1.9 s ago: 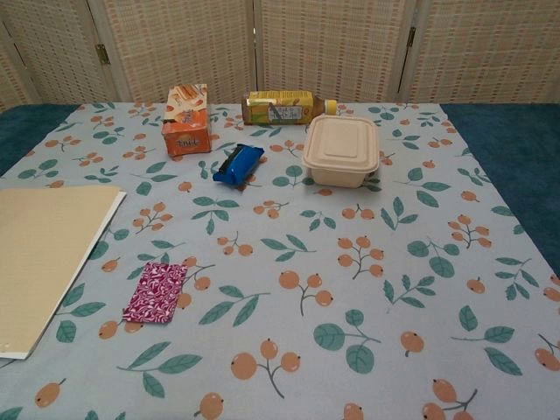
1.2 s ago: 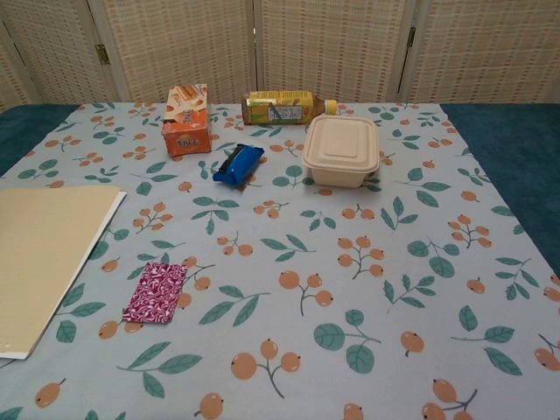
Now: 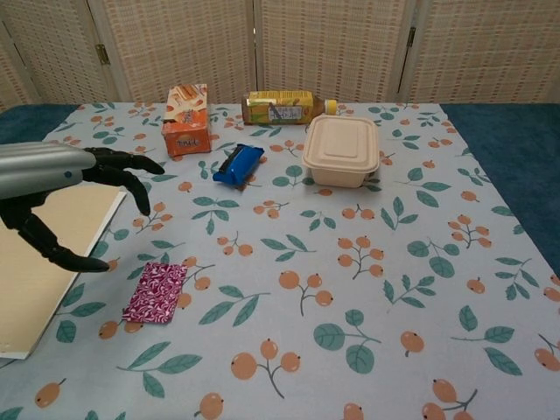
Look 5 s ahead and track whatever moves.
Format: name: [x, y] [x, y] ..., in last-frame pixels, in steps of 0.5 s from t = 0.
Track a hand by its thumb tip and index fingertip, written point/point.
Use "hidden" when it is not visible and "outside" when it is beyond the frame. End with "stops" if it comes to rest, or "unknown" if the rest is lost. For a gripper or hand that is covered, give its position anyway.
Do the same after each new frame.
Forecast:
magenta patterned playing card: [156, 292] [156, 292] [156, 292] [156, 292] [154, 288] [145, 264] [141, 254] [141, 254] [141, 249] [143, 239] [146, 229]
magenta patterned playing card: [156, 292] [156, 292] [156, 292] [156, 292] [155, 289] [151, 275] [151, 275] [151, 275] [149, 272] [146, 269] [146, 268]
five-fingered robot hand: [107, 267]/[147, 213] [141, 281]/[158, 249] [136, 314]/[161, 266] [133, 341]/[161, 283] [131, 352]/[158, 294] [132, 321]/[151, 270] [123, 289]/[140, 240] [116, 327]/[139, 269] [116, 329]/[138, 275] [117, 308]/[132, 260] [122, 290]/[133, 247]

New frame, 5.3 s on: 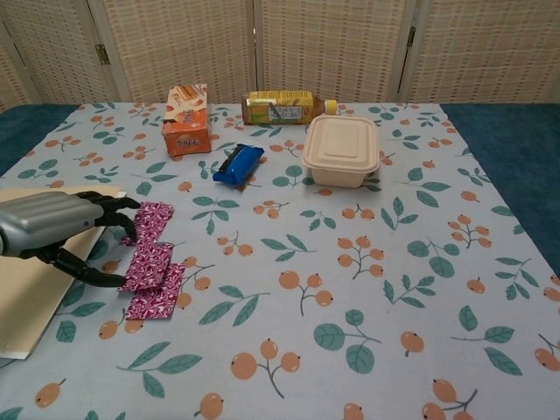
magenta patterned playing card: [146, 267] [146, 269] [146, 269] [146, 269] [126, 270] [124, 271] [123, 271] [118, 271] stops
five-fingered robot hand: [125, 282]/[134, 241] [131, 273]/[141, 228] [132, 315]/[154, 258] [140, 323]/[160, 266] [108, 323]/[127, 272] [103, 327]/[124, 274] [112, 332]/[133, 279] [102, 330]/[124, 276] [114, 330]/[141, 266] [131, 326]/[160, 260] [146, 319]/[172, 260]

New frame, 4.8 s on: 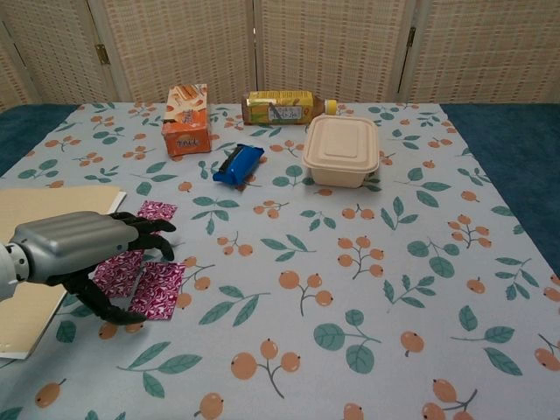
magenta patterned playing card: [155, 291] [155, 291] [155, 291] [154, 289] [147, 276] [141, 226] [143, 212] [146, 214] [145, 216] [146, 220] [147, 220]
five-fingered robot hand: [144, 318]/[171, 260] [148, 320]/[173, 260] [150, 325]/[175, 263] [147, 322]/[172, 261] [136, 305]/[162, 249] [127, 251]/[153, 201] [134, 231]/[155, 187] [138, 233]/[159, 191] [137, 240]/[160, 194] [128, 237]/[155, 188] [103, 248]/[130, 196]

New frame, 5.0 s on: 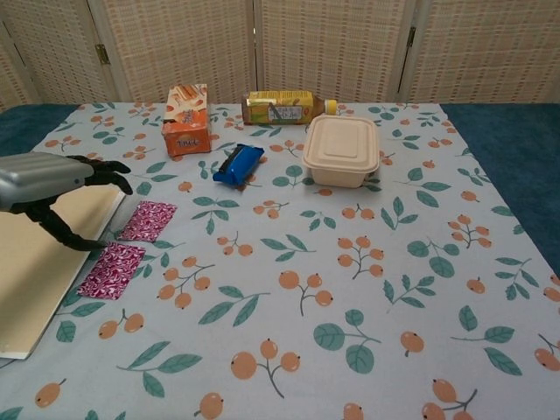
magenta patterned playing card: [112, 270] [112, 270] [112, 270] [112, 270] [112, 270] [108, 267] [126, 223] [145, 211] [148, 215] [147, 219] [147, 220]
five-fingered robot hand: [104, 246]/[130, 193] [91, 285]/[123, 226] [91, 305]/[126, 240] [98, 306]/[131, 242] [101, 302]/[130, 244] [93, 295]/[122, 241] [114, 248]/[141, 199] [133, 232]/[158, 186] [137, 237]/[163, 193] [132, 240]/[161, 194] [106, 199]/[128, 144]

